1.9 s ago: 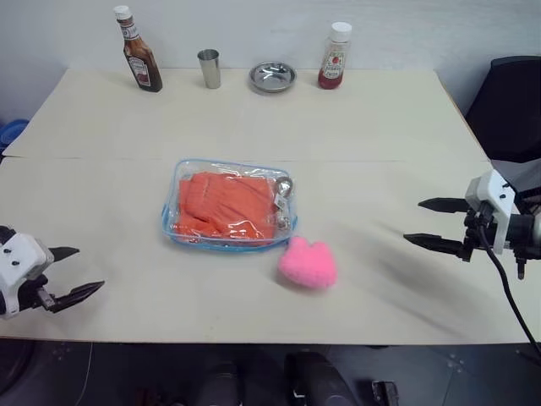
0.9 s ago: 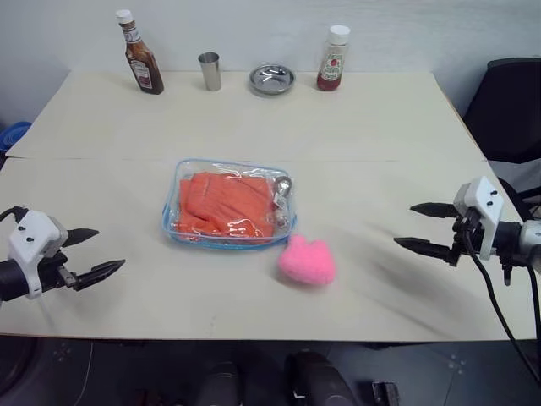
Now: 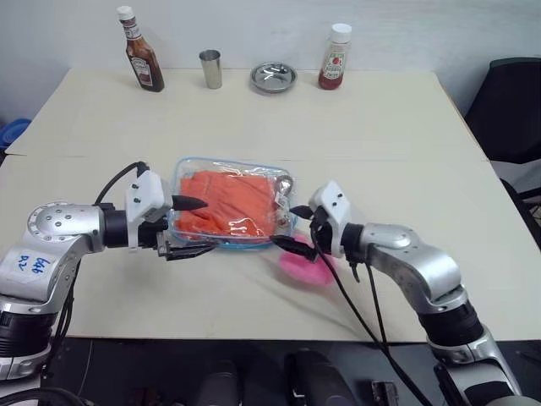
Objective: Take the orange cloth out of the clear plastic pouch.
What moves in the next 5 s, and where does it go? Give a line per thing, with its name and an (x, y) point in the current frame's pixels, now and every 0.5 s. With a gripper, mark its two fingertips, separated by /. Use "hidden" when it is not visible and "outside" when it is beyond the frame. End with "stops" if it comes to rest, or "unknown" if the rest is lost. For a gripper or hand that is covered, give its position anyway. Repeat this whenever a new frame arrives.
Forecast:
clear plastic pouch with blue trim: (230, 205) (229, 203) (240, 202) (234, 203) (234, 203) (235, 203) (235, 203) (235, 203) (244, 216) (249, 221) (249, 221)
orange cloth: (226, 206) (224, 206) (236, 203) (230, 204) (230, 205) (231, 205) (231, 205) (231, 205) (239, 217) (243, 222) (243, 221)
pink plush heart keychain: (307, 263) (303, 261) (313, 262) (308, 259) (307, 259) (308, 259) (309, 260) (309, 260) (317, 270) (320, 274) (320, 274)
metal shackle in plastic wrapper: (282, 203) (267, 194) (320, 163) (420, 204) (443, 216) stops
left gripper: (209, 205)/(217, 245) (213, 201)/(221, 244) (236, 199)/(241, 242) (273, 211)/(276, 255) (263, 215)/(264, 259) (233, 219)/(233, 253) (215, 226)/(214, 246) (197, 232)/(196, 240) (206, 250)/(205, 255) (211, 250)/(210, 265) (235, 228)/(232, 258)
right gripper: (289, 210)/(269, 238) (275, 214)/(270, 222) (327, 190)/(325, 195) (423, 229)/(420, 233) (468, 219)/(439, 239) (439, 210)/(414, 245) (409, 220)/(393, 260) (380, 230)/(372, 275) (373, 237)/(368, 282) (372, 241)/(368, 286) (365, 251)/(362, 296)

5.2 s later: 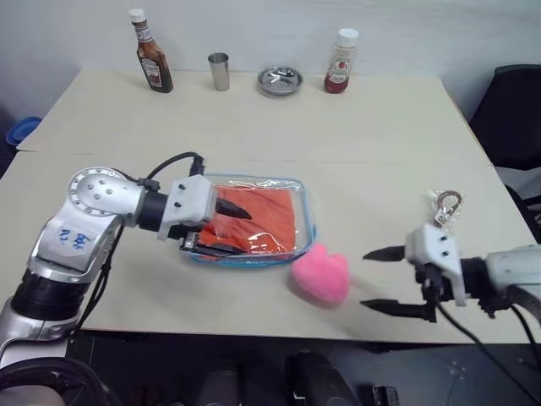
clear plastic pouch with blue trim: (249, 221) (250, 219) (249, 220) (249, 220) (249, 220) (249, 220) (248, 220) (247, 219) (253, 219) (264, 219) (273, 220)
orange cloth: (243, 221) (245, 220) (243, 220) (243, 220) (243, 220) (243, 220) (243, 220) (242, 219) (249, 219) (260, 221) (269, 221)
pink plush heart keychain: (320, 274) (314, 276) (298, 293) (292, 294) (290, 294) (289, 294) (289, 293) (290, 289) (254, 277) (214, 263) (178, 248)
left gripper: (252, 218)/(247, 252) (254, 222)/(246, 255) (263, 229)/(254, 263) (274, 238)/(264, 271) (285, 258)/(273, 286) (281, 277)/(272, 293) (280, 286)/(273, 295) (280, 283)/(273, 293) (242, 270)/(239, 283) (200, 254)/(203, 271) (154, 229)/(165, 246)
right gripper: (362, 257)/(359, 302) (325, 286)/(324, 298) (321, 290)/(319, 311) (319, 280)/(317, 317) (322, 262)/(322, 306) (316, 235)/(319, 270) (311, 226)/(315, 245) (300, 233)/(308, 244) (309, 238)/(315, 249) (320, 240)/(326, 259) (330, 241)/(337, 270)

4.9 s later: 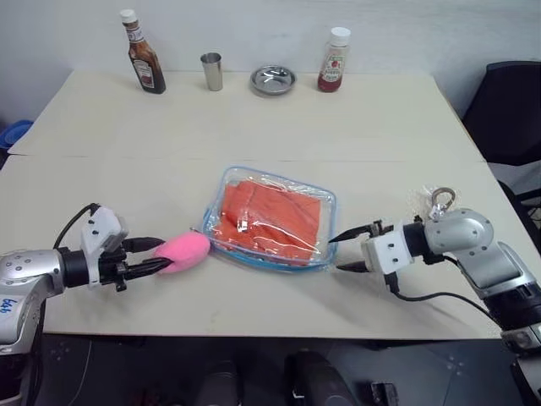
clear plastic pouch with blue trim: (272, 220) (273, 219) (274, 220) (281, 218) (293, 215) (299, 214) (301, 214) (303, 213) (306, 214) (284, 209) (263, 237)
orange cloth: (268, 222) (271, 220) (271, 221) (277, 219) (288, 216) (293, 214) (297, 215) (303, 219) (313, 226) (362, 306) (388, 240)
pink plush heart keychain: (182, 252) (170, 241) (170, 242) (183, 241) (212, 243) (221, 243) (226, 244) (232, 246) (241, 249) (214, 240) (188, 289)
left gripper: (166, 242)/(173, 261) (166, 213)/(174, 234) (220, 230)/(215, 255) (230, 227)/(227, 239) (248, 213)/(249, 220) (263, 221)/(263, 226) (271, 223)/(272, 229) (278, 215)/(279, 220) (286, 209)/(287, 214) (235, 209)/(235, 215) (215, 266)/(215, 271)
right gripper: (328, 242)/(336, 266) (333, 240)/(335, 278) (330, 244)/(329, 285) (329, 248)/(326, 286) (324, 250)/(321, 280) (314, 242)/(308, 262) (312, 240)/(308, 251) (317, 243)/(314, 249) (324, 250)/(320, 253) (385, 301)/(385, 305) (409, 235)/(408, 239)

